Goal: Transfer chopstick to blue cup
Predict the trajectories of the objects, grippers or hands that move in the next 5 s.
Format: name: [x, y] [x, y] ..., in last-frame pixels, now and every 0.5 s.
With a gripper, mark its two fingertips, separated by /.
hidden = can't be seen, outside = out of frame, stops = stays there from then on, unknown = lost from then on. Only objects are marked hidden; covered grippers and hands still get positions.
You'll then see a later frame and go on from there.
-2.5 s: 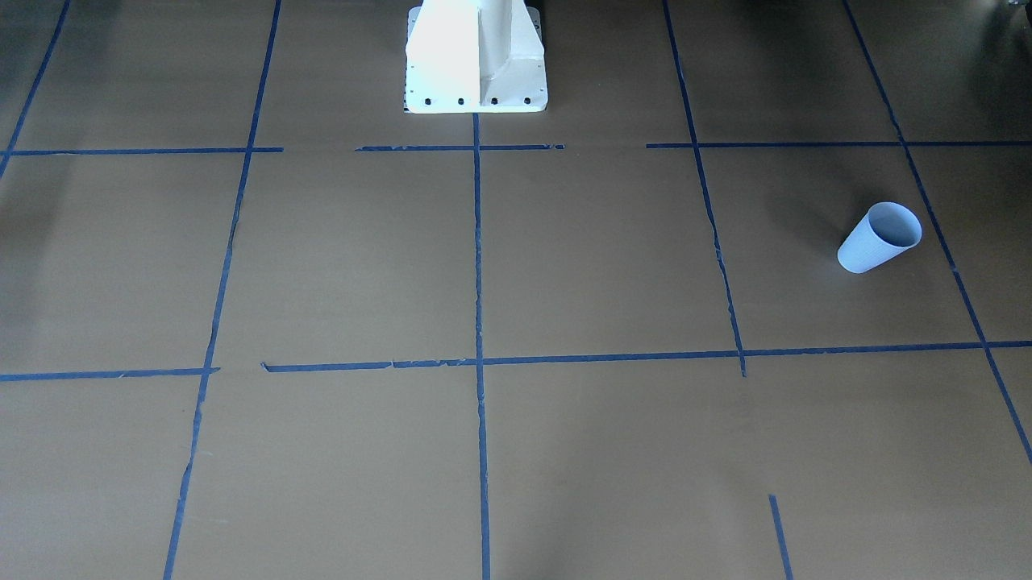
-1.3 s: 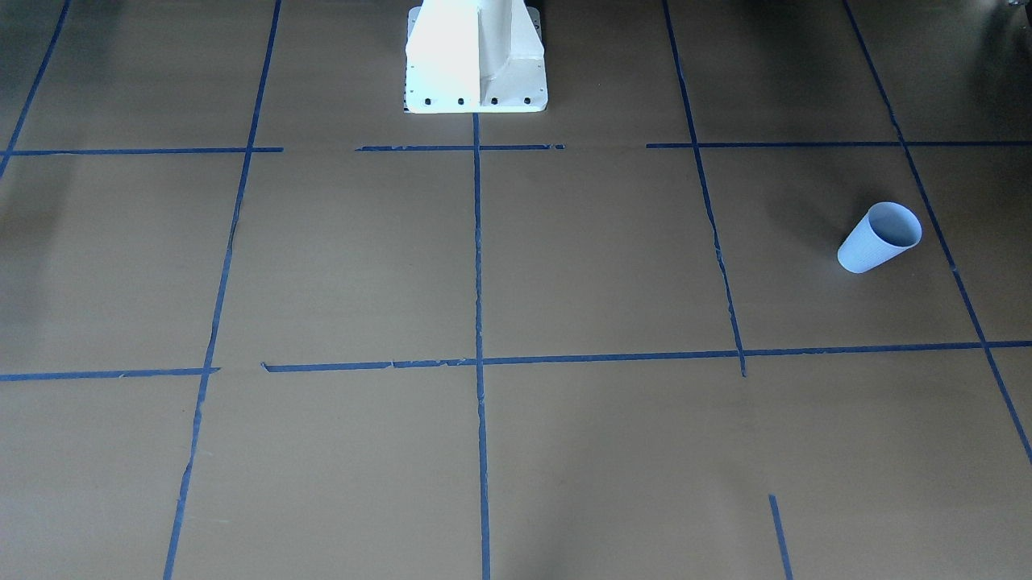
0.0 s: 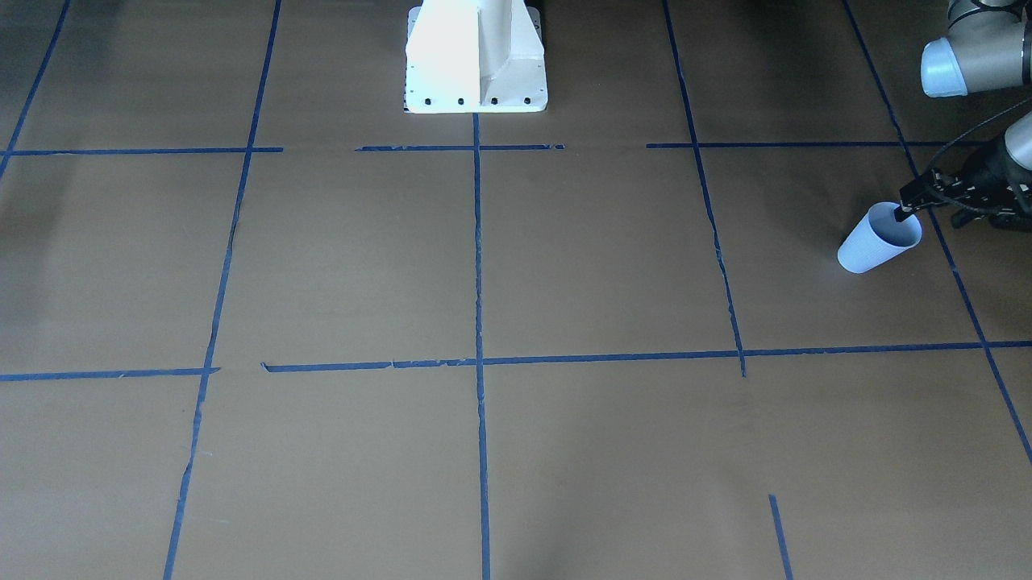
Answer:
light blue cup: [879, 237] [879, 237] [840, 238] [722, 240] [606, 240] [500, 225] [472, 223] stops
robot's left gripper: [948, 224]/[895, 218] [936, 230]/[888, 224] [907, 231]/[892, 229] [842, 249]/[840, 249] [618, 233]/[616, 233] [500, 207]/[497, 207] [496, 214]/[493, 214] [499, 215]/[492, 215] [524, 206]/[469, 208] [546, 206]/[485, 208] [567, 203]/[507, 206]

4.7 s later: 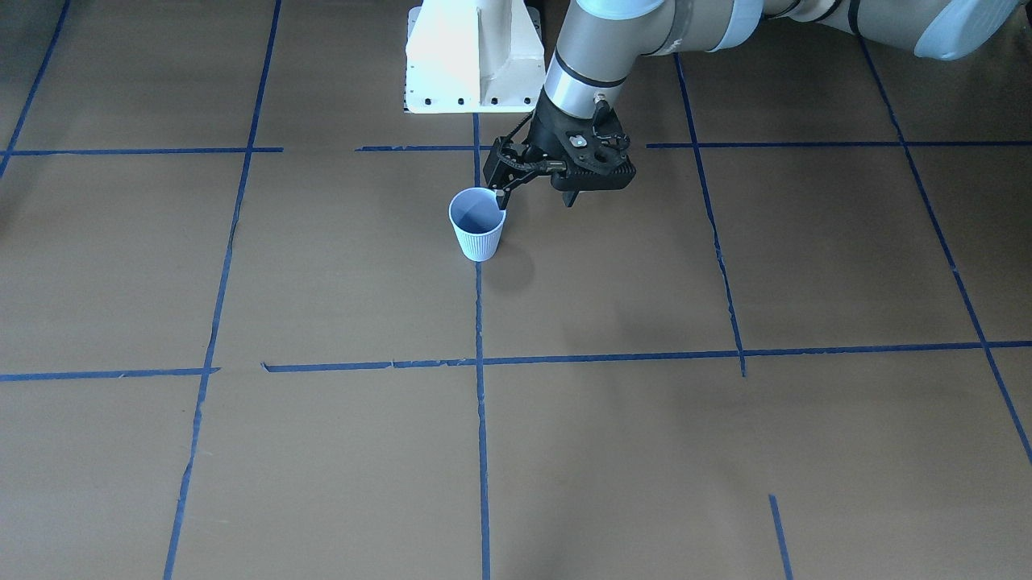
pink chopstick: hidden hidden hidden hidden hidden hidden hidden [157, 208] [343, 174] [434, 161] [458, 174]
robot's left gripper: [560, 203]/[499, 206] [570, 203]/[509, 206] [577, 205]/[518, 208] [577, 208]/[518, 210] [579, 219]/[521, 220] [597, 228]/[538, 229] [666, 249]/[604, 249] [740, 265]/[676, 264] [770, 267]/[708, 266] stops
robot's right gripper: outside outside outside outside outside outside outside [106, 142]/[101, 143] [353, 108]/[347, 109] [423, 108]/[418, 109] [438, 134]/[433, 134]

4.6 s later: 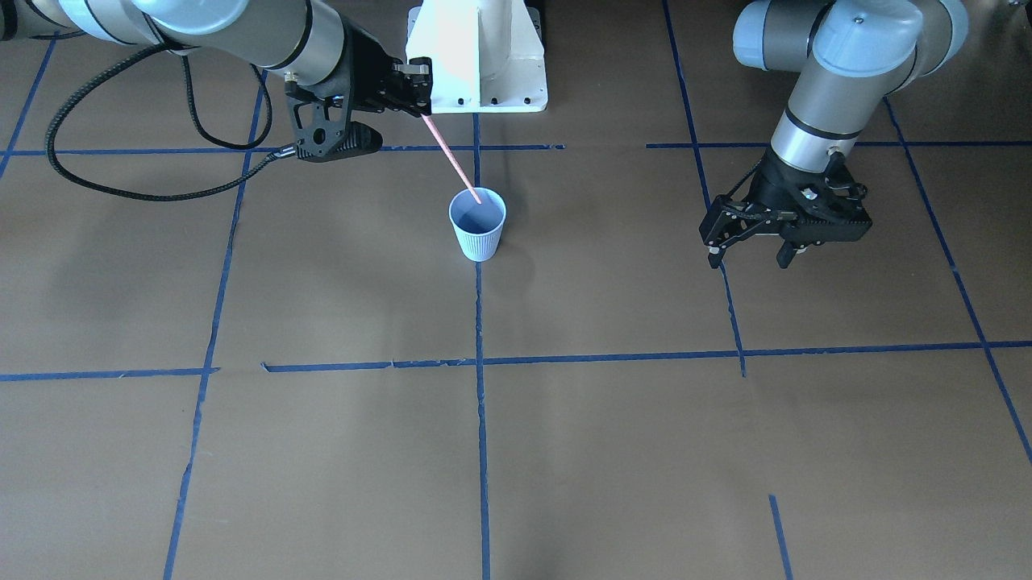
pink chopstick: [451, 158] [460, 177] [469, 197] [467, 195] [462, 187] stops
robot's left gripper: [774, 265]/[712, 265] [773, 261]/[710, 261] [771, 258]/[708, 257] [773, 252]/[711, 251] [858, 247]/[793, 235] [1019, 242]/[949, 223] outside outside outside stops
robot's right gripper: [426, 110]/[421, 111] [442, 140]/[437, 141] [458, 170]/[450, 171] [436, 162]/[391, 169] [261, 204]/[206, 204] [17, 214]/outside outside outside outside stops

